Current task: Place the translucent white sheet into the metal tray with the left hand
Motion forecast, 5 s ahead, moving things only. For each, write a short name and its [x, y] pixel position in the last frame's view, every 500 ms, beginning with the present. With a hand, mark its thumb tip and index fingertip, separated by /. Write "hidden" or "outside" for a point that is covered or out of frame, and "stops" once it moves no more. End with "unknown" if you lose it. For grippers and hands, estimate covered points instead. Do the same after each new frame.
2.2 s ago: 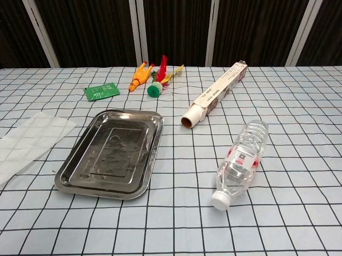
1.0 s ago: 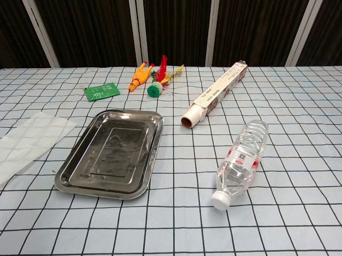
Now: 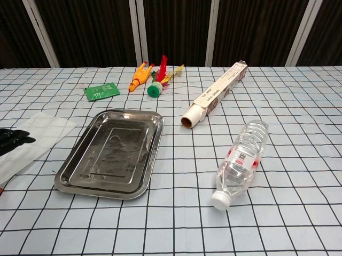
translucent white sheet: [26, 145] [26, 142] [28, 137] [31, 132] [33, 129] [36, 117] [88, 81] [106, 112] [92, 120] [87, 122] [96, 133]
left robot hand: [3, 189]/[36, 140] [4, 183]/[35, 136] [3, 174]/[32, 133] [2, 165]/[17, 146] [2, 157]/[5, 153] [12, 123]/[13, 121] [49, 53]/[47, 50] [72, 87]/[73, 84] [46, 93]/[48, 91] [35, 95]/[37, 93] [44, 123]/[46, 121]

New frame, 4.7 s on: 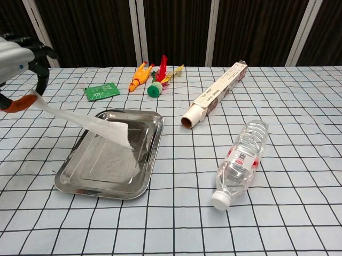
translucent white sheet: [88, 123] [102, 140] [98, 141] [94, 140] [98, 153] [99, 156] [99, 156] [99, 156] [98, 156] [97, 156] [103, 153]
left robot hand: [36, 97]/[38, 95] [49, 140]/[51, 138] [43, 138]/[45, 135] [39, 134]/[41, 130] [38, 172]/[58, 140] [45, 178]/[84, 139] [67, 150]/[107, 136] [78, 156]/[119, 150] [79, 172]/[120, 163] [80, 178]/[116, 162] [94, 175]/[122, 156]

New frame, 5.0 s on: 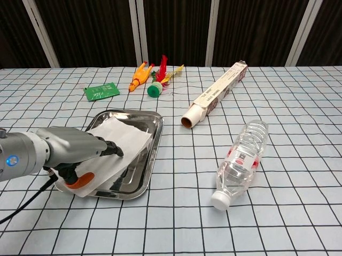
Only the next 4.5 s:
translucent white sheet: [103, 153] [103, 152] [104, 151] [106, 150] [106, 149] [108, 150] [109, 150] [112, 151] stops
left robot hand: [94, 175]/[122, 156] [103, 172]/[127, 152] [111, 168]/[130, 147] [118, 163]/[134, 142] [121, 161]/[136, 140] [124, 162]/[139, 142] [126, 161]/[139, 140] [129, 162]/[142, 141] [130, 165]/[143, 141] [107, 151]/[129, 98]

